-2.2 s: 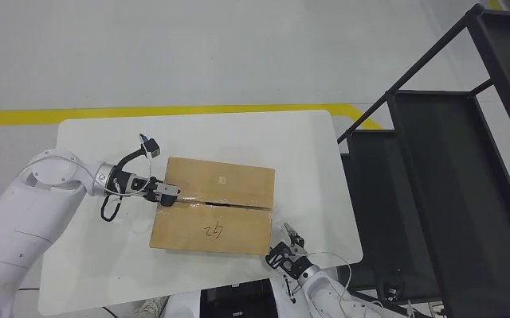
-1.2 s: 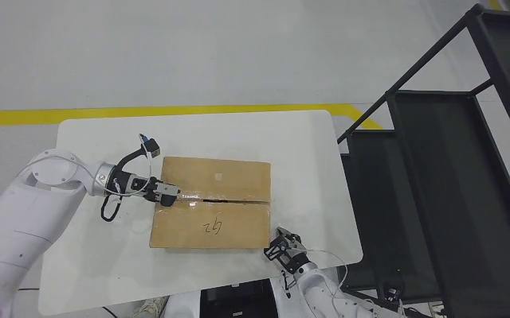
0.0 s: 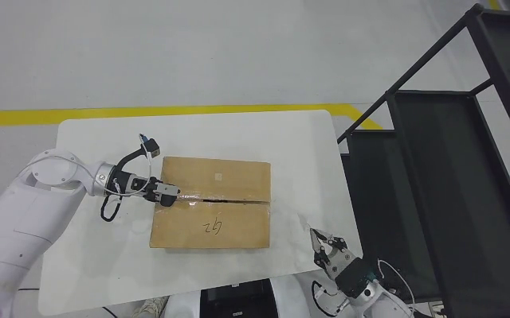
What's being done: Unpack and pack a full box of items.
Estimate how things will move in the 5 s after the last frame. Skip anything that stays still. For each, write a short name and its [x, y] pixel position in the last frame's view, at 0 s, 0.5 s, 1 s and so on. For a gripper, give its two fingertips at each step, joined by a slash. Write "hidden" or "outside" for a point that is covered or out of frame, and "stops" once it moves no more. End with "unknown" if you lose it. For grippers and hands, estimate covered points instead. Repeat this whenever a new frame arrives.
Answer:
clear packing tape strip: [240, 204] [243, 204] [244, 205] [243, 205] [241, 205] [239, 203] [224, 203] [215, 206] [212, 205] [205, 202] [198, 200]
robot's right gripper: [309, 229]/[309, 228] [309, 227]/[310, 226] [297, 238]/[297, 238] [271, 241]/[272, 240] [272, 241]/[272, 240] [263, 224]/[263, 223] [242, 218]/[242, 217] [214, 234]/[214, 233] [214, 233]/[214, 233] [213, 217]/[213, 216] [195, 202]/[195, 202]

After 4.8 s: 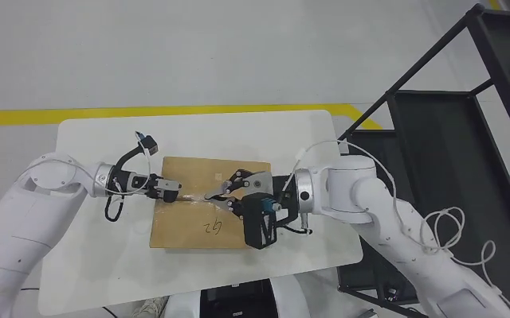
clear packing tape strip: [201, 200] [194, 200] [192, 198] [195, 197] [199, 196] [192, 196] [184, 196] stops
robot's left gripper: [177, 193]/[179, 185] [177, 193]/[178, 185] [176, 193]/[178, 185] [176, 194]/[180, 186] [177, 194]/[181, 187] [177, 194]/[180, 187] [176, 194]/[180, 187] [176, 194]/[180, 187] [175, 186]/[175, 179] [154, 185]/[149, 173] [156, 183]/[167, 170]
robot's right gripper: [205, 198]/[205, 197] [186, 198]/[186, 197] [180, 188]/[180, 187] [203, 185]/[203, 184] [228, 181]/[229, 180] [196, 184]/[196, 183] [183, 178]/[183, 177] [181, 179]/[181, 178] [186, 180]/[186, 179] [184, 176]/[184, 175] [191, 174]/[192, 173]

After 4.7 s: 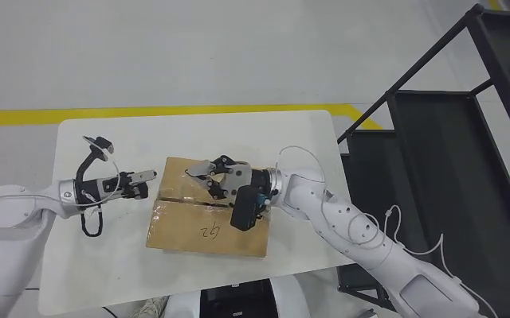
brown cardboard box: [212, 208] [220, 211] [229, 214] stops
clear packing tape strip: [180, 196] [186, 199] [192, 201] [191, 201] [189, 200] [187, 201] [184, 204] [180, 206] [180, 208] stops
robot's left gripper: [152, 186]/[154, 173] [161, 181]/[168, 164] [182, 188]/[188, 169] [170, 173]/[166, 154] [170, 173]/[166, 154] [170, 173]/[166, 154] [170, 173]/[166, 154] [160, 167]/[154, 146] stops
robot's right gripper: [185, 173]/[185, 172] [195, 174]/[195, 173] [199, 173]/[199, 172] [182, 183]/[182, 183] [190, 169]/[190, 168] [183, 168]/[183, 167] [187, 177]/[187, 176] [162, 196]/[162, 196] [164, 200]/[166, 178] [176, 222]/[180, 160] [179, 237]/[177, 174]

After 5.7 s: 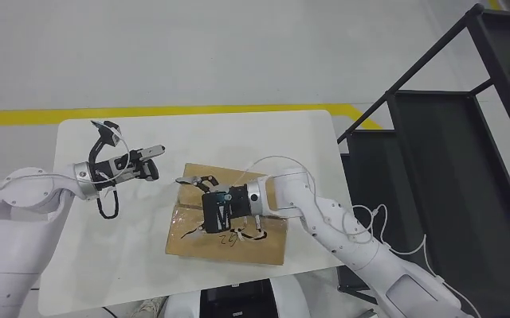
clear packing tape strip: [183, 211] [182, 213] [181, 215] [180, 216] [174, 216] [169, 216] [166, 214] [181, 214] [196, 217] [202, 218] [200, 218]
robot's left gripper: [162, 167]/[163, 147] [135, 151]/[133, 128] [129, 153]/[124, 130] [132, 153]/[127, 130] [134, 153]/[131, 130] [137, 155]/[136, 131] [137, 156]/[136, 132] [141, 157]/[142, 133] [145, 156]/[149, 132] stops
robot's right gripper: [186, 242]/[179, 177] [190, 240]/[184, 180] [182, 243]/[177, 186] [182, 251]/[170, 192] [169, 249]/[151, 187] [160, 248]/[137, 186] [148, 240]/[129, 174] [181, 249]/[167, 182] [223, 242]/[222, 180] [230, 248]/[229, 189] [223, 248]/[221, 190]

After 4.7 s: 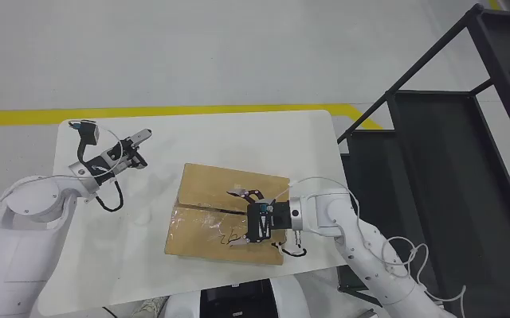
clear packing tape strip: [202, 218] [199, 218] [199, 218] [198, 218] [195, 218] [189, 218] [189, 218] [192, 218] [196, 219] stops
robot's left gripper: [147, 155]/[150, 131] [147, 155]/[150, 131] [147, 155]/[150, 131] [147, 155]/[150, 131] [147, 155]/[150, 131] [147, 155]/[150, 131] [143, 151]/[145, 126] [129, 145]/[121, 118] [140, 152]/[138, 127] [144, 153]/[145, 128] [147, 152]/[148, 127]
robot's right gripper: [230, 248]/[229, 189] [216, 240]/[214, 184] [210, 225]/[209, 198] [205, 212]/[205, 211] [190, 206]/[190, 206] [142, 190]/[141, 189] [140, 199]/[140, 199] [181, 193]/[181, 193] [211, 230]/[211, 229] [221, 225]/[221, 225] [224, 222]/[224, 222]

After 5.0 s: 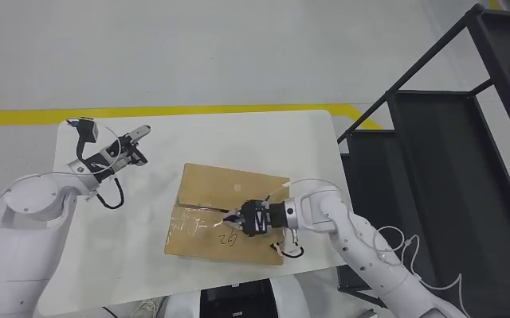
clear packing tape strip: [198, 220] [196, 220] [190, 220] [184, 219] [179, 219] [179, 219] [189, 219] [202, 222] stops
robot's left gripper: [147, 152]/[148, 127] [153, 154]/[155, 130] [151, 156]/[153, 132] [145, 157]/[145, 132] [141, 157]/[140, 132] [144, 157]/[144, 133] [178, 173]/[183, 150] [189, 167]/[196, 148] [179, 177]/[170, 158] stops
robot's right gripper: [224, 222]/[224, 222] [213, 228]/[213, 227] [194, 229]/[194, 229] [168, 225]/[168, 224] [150, 210]/[150, 210] [151, 206]/[151, 205] [188, 214]/[188, 214] [226, 222]/[226, 221] [235, 226]/[235, 225] [235, 226]/[235, 225] [248, 210]/[248, 210]

